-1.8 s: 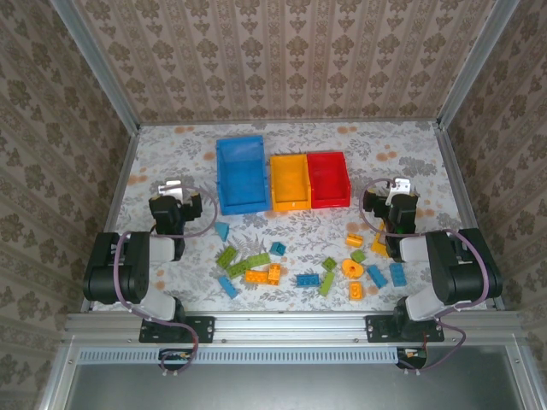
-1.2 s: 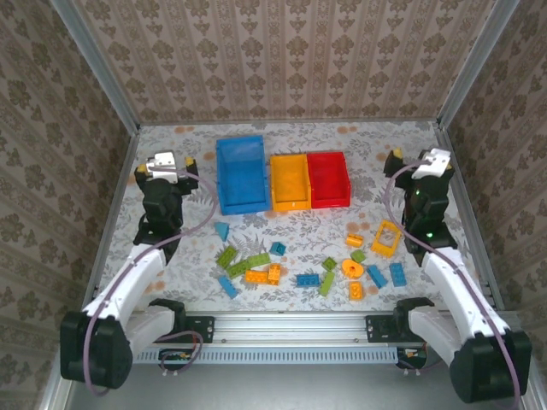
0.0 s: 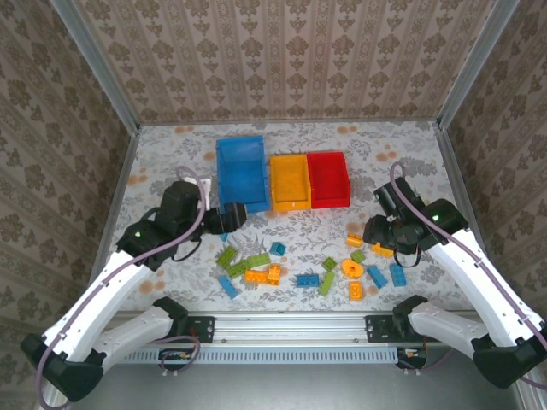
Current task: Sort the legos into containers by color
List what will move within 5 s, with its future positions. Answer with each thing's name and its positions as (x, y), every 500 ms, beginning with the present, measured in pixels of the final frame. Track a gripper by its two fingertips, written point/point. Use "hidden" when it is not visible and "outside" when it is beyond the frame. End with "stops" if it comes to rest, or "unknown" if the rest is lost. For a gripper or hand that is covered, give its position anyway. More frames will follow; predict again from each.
flat blue brick: (397, 274) (397, 274) (397, 274) (397, 274) (390, 271) (382, 266) (373, 260) (363, 254) (355, 246) (353, 244) (352, 240)
small square green brick: (358, 256) (358, 256) (358, 256) (358, 256) (358, 256) (356, 255) (354, 253) (350, 247) (342, 234) stops
curved orange brick: (354, 240) (354, 240) (354, 240) (354, 240) (354, 240) (354, 240) (354, 240) (354, 238) (355, 229) stops
robot's left gripper: (217, 212)/(242, 210) (251, 227)/(274, 233) (253, 226)/(276, 232) (251, 225)/(274, 231) (251, 226)/(274, 232) (250, 227)/(273, 233) (251, 227)/(273, 233) (253, 227)/(275, 233) (251, 226)/(274, 232) (245, 233)/(267, 240) (243, 242)/(263, 249)
robot's right gripper: (371, 235)/(391, 241) (389, 255)/(410, 267) (387, 255)/(409, 272) (386, 255)/(405, 270) (382, 255)/(398, 269) (358, 243)/(372, 254) (365, 251)/(385, 264) (355, 244)/(371, 260) (344, 228)/(358, 243) (350, 243)/(368, 253) (345, 248)/(360, 251)

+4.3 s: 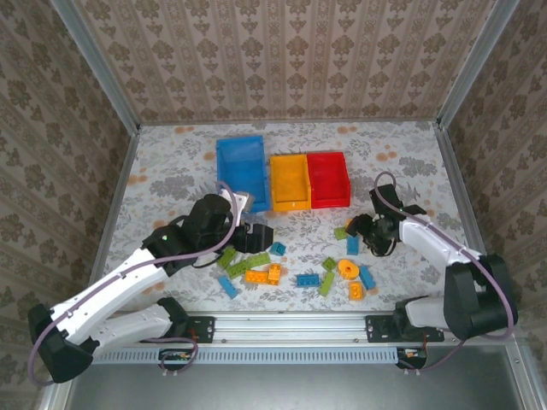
flat blue brick: (353, 244) (353, 244) (349, 233) (331, 199) (324, 192) hidden hidden hidden hidden (322, 192) (322, 192)
yellow window frame piece: hidden (382, 231) (383, 230) (384, 230) (384, 230) (384, 230) (384, 230) (385, 230) (385, 230) (386, 229) (383, 216)
robot's left gripper: (250, 227)/(272, 233) (242, 243)/(263, 250) (242, 241)/(263, 247) (256, 197)/(280, 201) (255, 194)/(280, 199) (254, 199)/(278, 203) (311, 200)/(326, 205) (362, 207)/(373, 213) (371, 215)/(383, 223) (373, 222)/(381, 227) (382, 218)/(384, 219)
robot's right gripper: (350, 234)/(368, 247) (343, 247)/(361, 252) (349, 244)/(356, 245) (322, 191)/(330, 192) (318, 188)/(332, 190) (327, 169)/(343, 172) (390, 219)/(401, 225) (399, 245)/(412, 252) (394, 247)/(410, 255) stops

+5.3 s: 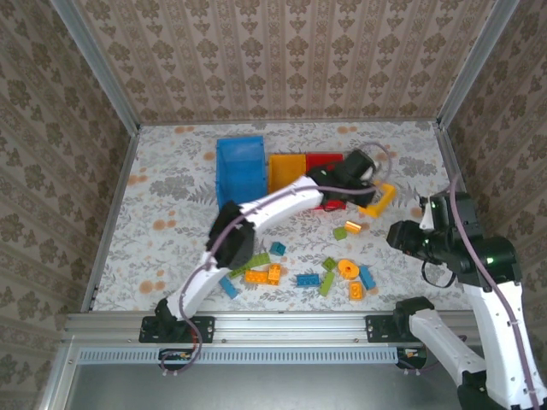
small square green brick: (340, 233) (340, 233) (340, 233) (340, 233) (340, 233) hidden hidden (340, 234) (326, 225) (303, 210) (284, 198)
yellow window frame piece: (377, 199) (296, 156) (256, 163) (250, 169) (250, 175) stops
robot's left gripper: (367, 195)/(369, 196) (235, 149)/(238, 148) (235, 164)/(238, 164) (241, 169)/(243, 169) (239, 172)/(243, 171) (236, 172)/(248, 172) (234, 165)/(254, 164) (244, 200)/(264, 203) (246, 202)/(265, 204) (234, 205)/(253, 206) (227, 211)/(245, 213)
robot's right gripper: (391, 235)/(405, 240) (290, 199)/(303, 198) (268, 186)/(283, 184) (265, 191)/(280, 189) (281, 207)/(295, 205) (315, 210)/(333, 211) (329, 239)/(351, 243) (331, 231)/(348, 233) (331, 235)/(340, 236) (287, 197)/(295, 198) (277, 195)/(290, 196)

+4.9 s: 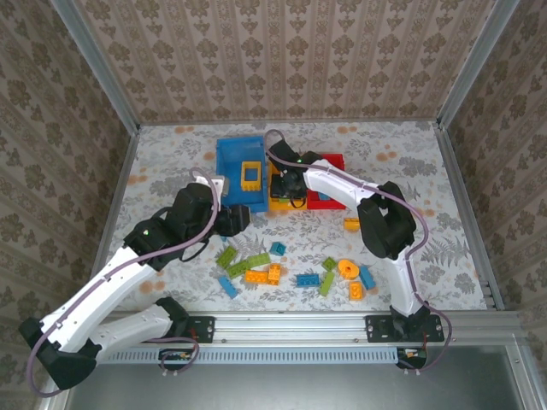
small square green brick: (284, 198) hidden (285, 184) stops
small square teal brick: (278, 249) (278, 249) (278, 249) hidden hidden hidden hidden hidden hidden hidden (316, 196)
robot's left gripper: (227, 210)/(246, 211) (227, 215)/(245, 216) (228, 216)/(246, 217) (249, 242)/(268, 248) (254, 241)/(272, 246) (218, 240)/(235, 239) (214, 243)/(231, 241) (218, 242)/(235, 239) (260, 202)/(277, 203) stops
robot's right gripper: (278, 193)/(289, 194) (277, 192)/(291, 193) (289, 189)/(305, 188) (308, 241)/(328, 238) (305, 251)/(324, 247) (275, 255)/(293, 240) (273, 252)/(284, 241) (281, 236)/(288, 231) (321, 190)/(330, 190) (318, 192)/(326, 193) (313, 192)/(328, 193)

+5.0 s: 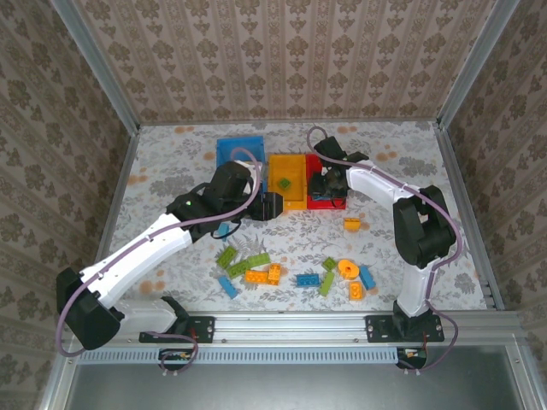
flat green brick: (258, 260) (258, 260) hidden (258, 260) (258, 260) (257, 258) hidden (287, 186) (291, 188) stops
robot's left gripper: (263, 201)/(280, 203) (255, 217)/(273, 220) (244, 251)/(262, 261) (248, 251)/(263, 266) (249, 253)/(262, 268) (252, 254)/(260, 263) (258, 229)/(266, 235) (284, 183)/(293, 186) (283, 183)/(298, 184) (277, 178)/(296, 179) (264, 258)/(285, 268)
robot's right gripper: (313, 192)/(328, 193) (318, 183)/(333, 183) (309, 246)/(328, 243) (304, 251)/(324, 249) (304, 252)/(324, 251) (304, 252)/(324, 251) (308, 240)/(327, 239) (316, 195)/(333, 200) (320, 198)/(337, 205) (328, 207)/(346, 213) (311, 243)/(330, 243)

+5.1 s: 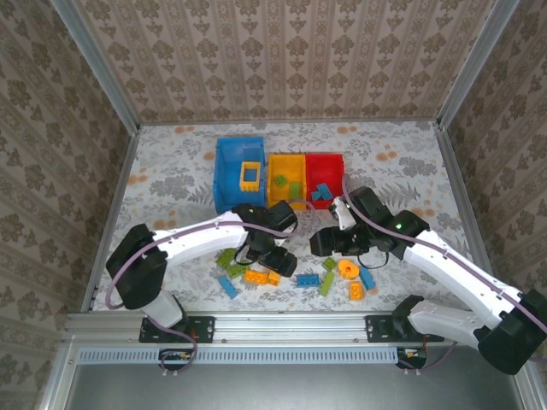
short orange brick: (275, 274) (275, 274) (274, 274) (257, 213) (243, 190) (249, 195) stops
robot's left gripper: (265, 261)/(286, 272) (269, 266)/(286, 275) (272, 269)/(280, 273) (261, 208)/(270, 211) (238, 181)/(247, 183) (236, 187)/(251, 189) (211, 184)/(231, 182) (163, 236)/(185, 230) (156, 245)/(178, 239) (155, 246)/(177, 240) (159, 244)/(181, 238)
robot's right gripper: (312, 248)/(331, 248) (315, 254)/(334, 253) (318, 253)/(336, 254) (313, 243)/(331, 244) (296, 210)/(313, 211) (300, 211)/(319, 212) (264, 229)/(283, 221) (217, 239)/(239, 227) (212, 237)/(233, 226) (213, 234)/(228, 227) (226, 239)/(235, 233)

